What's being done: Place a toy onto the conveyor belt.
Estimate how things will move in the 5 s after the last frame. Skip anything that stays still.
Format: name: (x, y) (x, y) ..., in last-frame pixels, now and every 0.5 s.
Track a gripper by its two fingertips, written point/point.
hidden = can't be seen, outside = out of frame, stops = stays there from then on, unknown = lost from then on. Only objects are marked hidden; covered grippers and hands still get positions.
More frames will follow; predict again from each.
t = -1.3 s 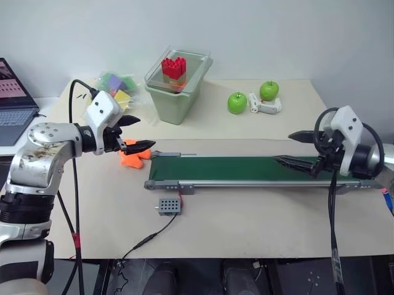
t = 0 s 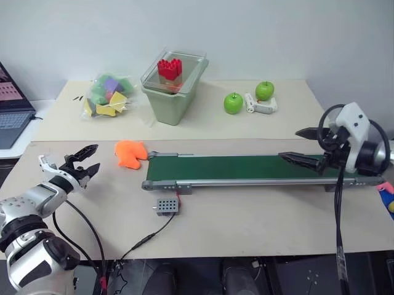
orange plush fish: (130, 154) (130, 154) (130, 154) (131, 152) (122, 129) (133, 122) (168, 129) (189, 146) (182, 160) (188, 163) (220, 162)
left gripper: (98, 145)/(100, 163) (108, 147)/(109, 166) (121, 147)/(121, 166) (125, 152)/(125, 160) (114, 133)/(114, 137) (125, 126)/(125, 129) (160, 130)/(158, 134) (180, 148)/(177, 152) (174, 163)/(172, 166) (172, 159)/(174, 170) (156, 151)/(160, 172)
right gripper: (295, 133)/(278, 154) (306, 129)/(288, 151) (316, 125)/(297, 149) (315, 125)/(296, 149) (300, 128)/(283, 151) (287, 132)/(273, 155) (281, 136)/(269, 160) (279, 136)/(267, 160) (283, 133)/(268, 156) (286, 135)/(270, 156) (289, 139)/(275, 161)

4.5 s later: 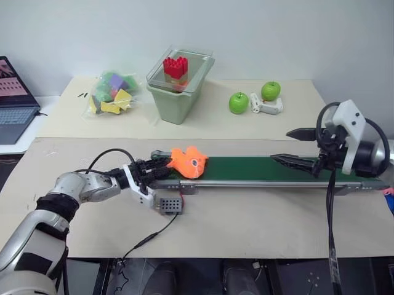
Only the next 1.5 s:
orange plush fish: (188, 163) (220, 162) (252, 162) (286, 161)
left gripper: (172, 159)/(174, 170) (156, 151)/(160, 172) (157, 137)/(165, 161) (156, 123)/(167, 143)

